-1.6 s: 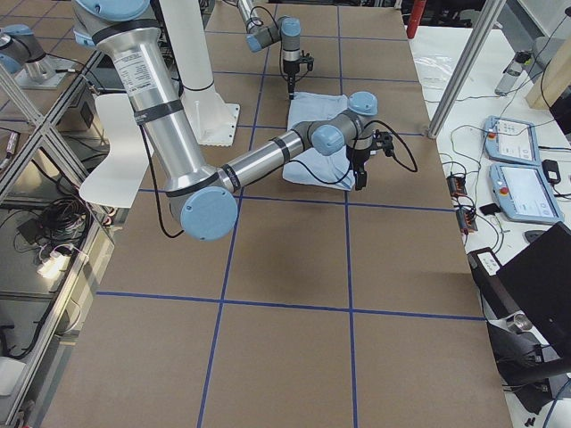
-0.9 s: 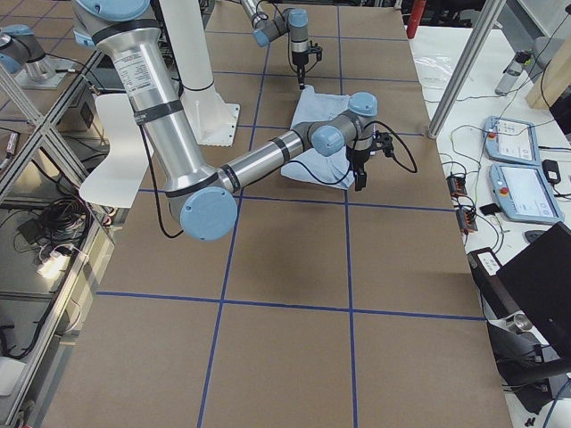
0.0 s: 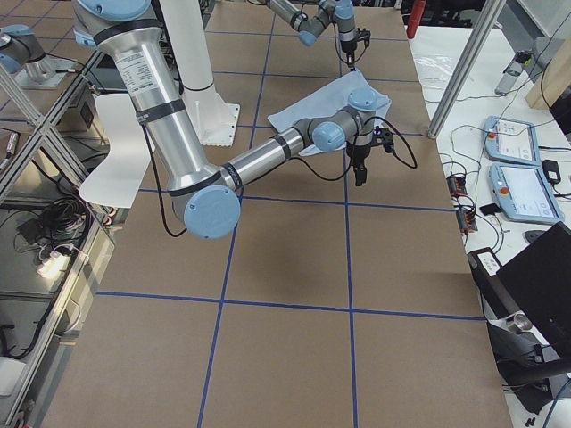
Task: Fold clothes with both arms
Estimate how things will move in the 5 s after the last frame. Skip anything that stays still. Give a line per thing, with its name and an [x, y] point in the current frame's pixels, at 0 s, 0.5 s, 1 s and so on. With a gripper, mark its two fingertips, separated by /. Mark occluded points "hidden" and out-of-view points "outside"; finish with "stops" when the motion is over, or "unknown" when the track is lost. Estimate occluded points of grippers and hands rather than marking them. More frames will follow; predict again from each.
light blue shirt: [330, 113] [338, 112] [346, 111] [348, 111] [348, 110] [347, 110] [346, 110] [343, 114] [338, 123] [333, 130] [332, 131]
robot's left gripper: [351, 72]/[351, 72] [375, 68]/[375, 68] [370, 61]/[368, 66] [363, 53]/[360, 62] [361, 54]/[359, 63] [361, 55]/[359, 63] [361, 55]/[358, 64] [361, 55]/[358, 64] [360, 56]/[358, 64] stops
robot's right gripper: [353, 166]/[358, 185] [348, 159]/[353, 178] [343, 140]/[343, 157] [351, 124]/[346, 139] [352, 126]/[345, 139] [349, 130]/[343, 142] [348, 134]/[346, 137] [339, 134]/[339, 135] [315, 145]/[315, 145] [316, 151]/[316, 154] [325, 141]/[323, 153]

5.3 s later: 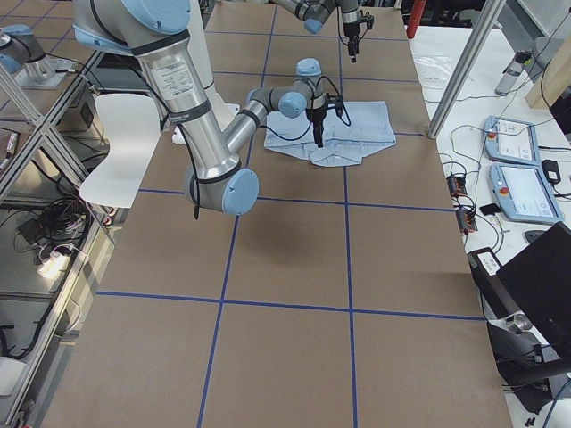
robot's right gripper: [318, 129]/[318, 144] [297, 120]/[301, 132] [286, 129]/[294, 138] [278, 132]/[287, 139] [276, 135]/[285, 142] [276, 139]/[285, 145] [280, 145]/[290, 150] [280, 159]/[292, 164] [280, 150]/[290, 159] [297, 130]/[305, 139] [308, 127]/[316, 136]

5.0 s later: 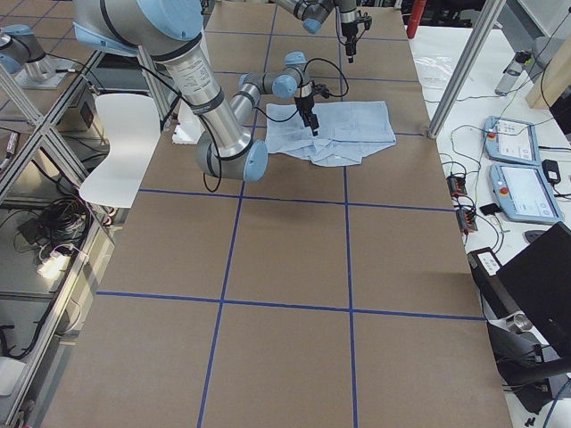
robot's right gripper: [307, 127]/[315, 136] [316, 130]/[324, 137] [318, 133]/[326, 139] [318, 134]/[327, 141] [325, 140]/[335, 145] [333, 153]/[344, 157] [332, 137]/[342, 144] [323, 129]/[332, 136] [321, 133]/[329, 140] [322, 135]/[331, 142] [329, 142]/[338, 147]

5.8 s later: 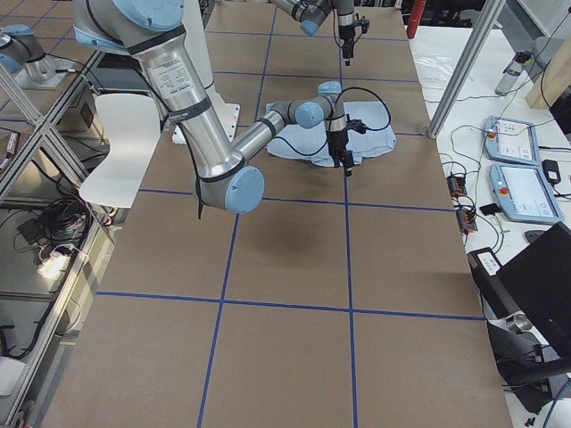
robot's left gripper: [351, 59]/[347, 67] [336, 66]/[333, 72] [300, 80]/[299, 85] [278, 95]/[279, 102] [272, 102]/[272, 109] [272, 104]/[272, 110] [272, 107]/[272, 112] stops
robot's right gripper: [338, 169]/[348, 177] [332, 150]/[337, 166] [311, 143]/[309, 161] [304, 140]/[300, 158] [303, 140]/[300, 158] [302, 141]/[299, 159] [301, 141]/[298, 159] [300, 141]/[296, 159] [290, 135]/[282, 152] [277, 136]/[263, 149] [278, 135]/[263, 145]

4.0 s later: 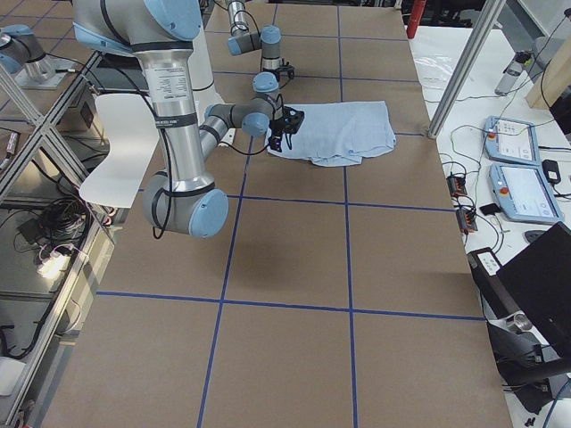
light blue shirt: [332, 131] [332, 131] [332, 131] [332, 131] [332, 131] [328, 130] [320, 129] [311, 127] [307, 126] [312, 128] [316, 128]
robot's left gripper: [272, 109]/[272, 109] [272, 109]/[272, 109] [272, 109]/[272, 109] [272, 109]/[272, 109] [272, 109]/[272, 109] [272, 109]/[272, 109] [269, 105]/[269, 105] [261, 92]/[261, 92] [255, 76]/[255, 76] [273, 72]/[273, 73] [295, 75]/[295, 75]
robot's right gripper: [290, 135]/[283, 152] [277, 136]/[264, 149] [278, 135]/[263, 145] [280, 135]/[265, 144] [280, 136]/[267, 143] [275, 138]/[273, 139] [276, 132]/[276, 132] [265, 117]/[265, 117] [255, 101]/[255, 101] [273, 98]/[272, 98] [307, 97]/[307, 98]

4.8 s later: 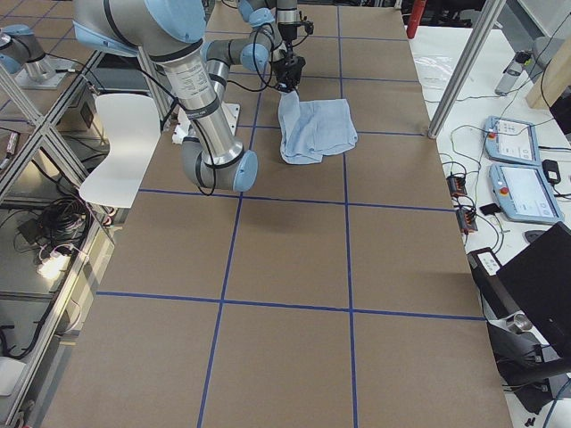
robot's left gripper: [288, 74]/[288, 74] [310, 79]/[310, 79] [323, 88]/[323, 88] [334, 94]/[334, 94] [339, 96]/[339, 96] [341, 96]/[341, 96] [347, 94]/[347, 94] [349, 87]/[350, 93] [337, 97]/[338, 107] [344, 103]/[345, 114] [359, 92]/[361, 103]
robot's right gripper: [295, 96]/[295, 97] [328, 104]/[328, 105] [339, 116]/[339, 117] [341, 121]/[340, 122] [340, 125]/[340, 126] [343, 123]/[339, 128] [349, 121]/[347, 123] [357, 116]/[353, 125] [362, 121]/[358, 135] stops

